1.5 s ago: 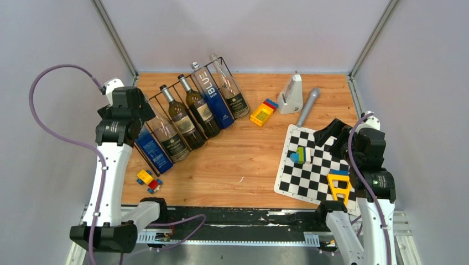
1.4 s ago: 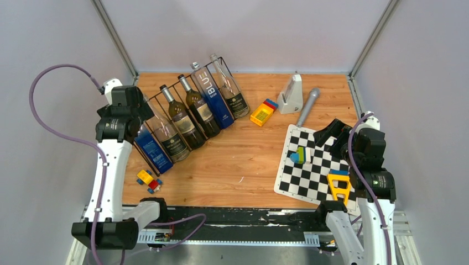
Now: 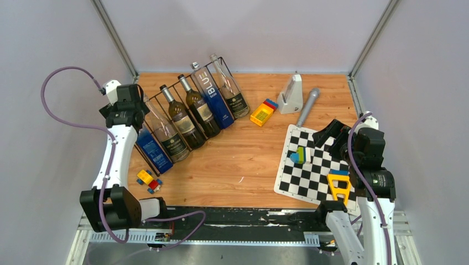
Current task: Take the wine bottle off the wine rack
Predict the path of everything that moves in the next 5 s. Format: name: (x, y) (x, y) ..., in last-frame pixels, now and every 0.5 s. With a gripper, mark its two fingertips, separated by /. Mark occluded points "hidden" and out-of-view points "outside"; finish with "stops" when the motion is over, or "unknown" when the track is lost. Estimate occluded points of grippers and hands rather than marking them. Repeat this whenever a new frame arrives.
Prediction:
blue square glass bottle: (147, 143) (147, 143) (146, 143) (145, 143) (144, 143) (144, 143) (144, 145) (142, 146) (143, 148) (148, 151) (159, 155)
robot's left gripper: (117, 124)/(136, 111) (120, 123)/(133, 114) (119, 124)/(132, 115) (118, 130)/(132, 120) (123, 128)/(138, 120) (126, 132)/(142, 126) (127, 138)/(144, 132) (129, 141)/(145, 136) (128, 140)/(145, 136) (133, 142)/(149, 138) (148, 146)/(163, 144)

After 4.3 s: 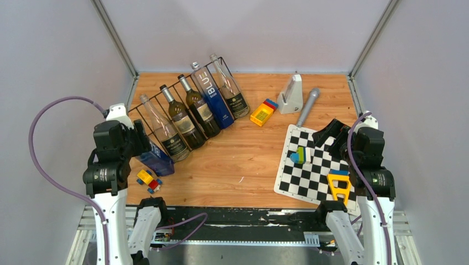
blue square glass bottle: (144, 150) (155, 154) (169, 157) (182, 155) (216, 153) (246, 145) (257, 147) stops
robot's left gripper: (131, 142)/(148, 138) (142, 144)/(158, 142) (154, 145)/(169, 144) (169, 140)/(184, 142) (205, 133)/(219, 140) (241, 124)/(254, 132) (257, 125)/(270, 135) (258, 125)/(270, 136) (248, 121)/(267, 136) (251, 122)/(270, 138) (259, 106)/(279, 124)

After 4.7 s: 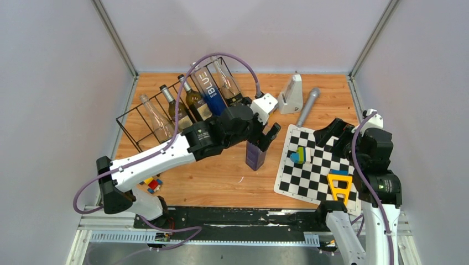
blue square glass bottle: (257, 147) (257, 147) (257, 147) (257, 147) (257, 147) (257, 147) (257, 147) (258, 144) (270, 126) (284, 112) (287, 109)
robot's left gripper: (257, 119)/(276, 136) (247, 93)/(269, 108) (178, 102)/(202, 106) (166, 126)/(190, 132) (165, 137)/(188, 143) stops
robot's right gripper: (315, 132)/(337, 140) (310, 129)/(331, 131) (284, 125)/(300, 119) (254, 131)/(271, 118) (247, 135)/(263, 119) (247, 136)/(260, 123) (248, 137)/(261, 125) (248, 135)/(259, 125) (261, 111)/(274, 105) (279, 93)/(293, 90) (278, 95)/(296, 92)

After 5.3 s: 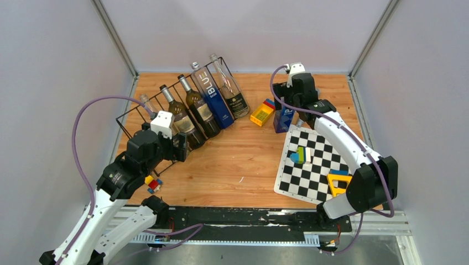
robot's left gripper: (165, 137)/(188, 143) (165, 137)/(188, 143) (165, 137)/(188, 143) (159, 137)/(183, 141) (149, 140)/(174, 140) stops
robot's right gripper: (277, 100)/(298, 96) (280, 97)/(303, 93) (286, 85)/(311, 79) (259, 67)/(286, 56) (225, 80)/(244, 69) (226, 78)/(242, 68) (219, 83)/(234, 73) (219, 82)/(231, 74) (219, 81)/(229, 74) (219, 81)/(229, 74) (224, 82)/(234, 75)

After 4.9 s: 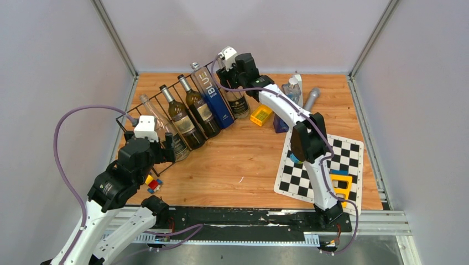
clear wine bottle with black label: (233, 91) (238, 94) (242, 97) (243, 103) (242, 112) (243, 115) (259, 120) (275, 125) (281, 124) stops
robot's right gripper: (223, 82)/(233, 74) (231, 84)/(241, 78) (235, 89)/(246, 82) (236, 95)/(247, 88) (236, 100)/(242, 96) (237, 102)/(244, 99) (251, 114)/(258, 111) (277, 111)/(284, 110) (285, 108)/(293, 107) (282, 108)/(292, 107) (278, 108)/(298, 107)

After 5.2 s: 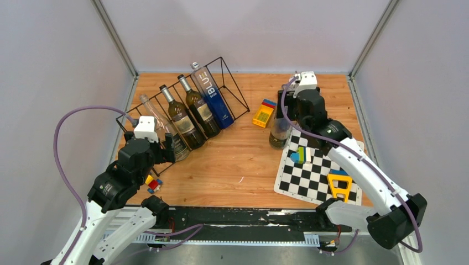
blue square glass bottle: (213, 97) (213, 97) (213, 97) (213, 97) (213, 97) (213, 97) (213, 97) (213, 97) (215, 96) (219, 96) (222, 98)
robot's right gripper: (280, 104)/(301, 102) (280, 87)/(305, 84) (232, 90)/(252, 80) (208, 90)/(226, 80) (203, 91)/(218, 81) (202, 88)/(215, 79) (201, 89)/(212, 82) (201, 90)/(211, 82) (204, 89)/(214, 82) (211, 90)/(222, 83) (215, 93)/(226, 85)

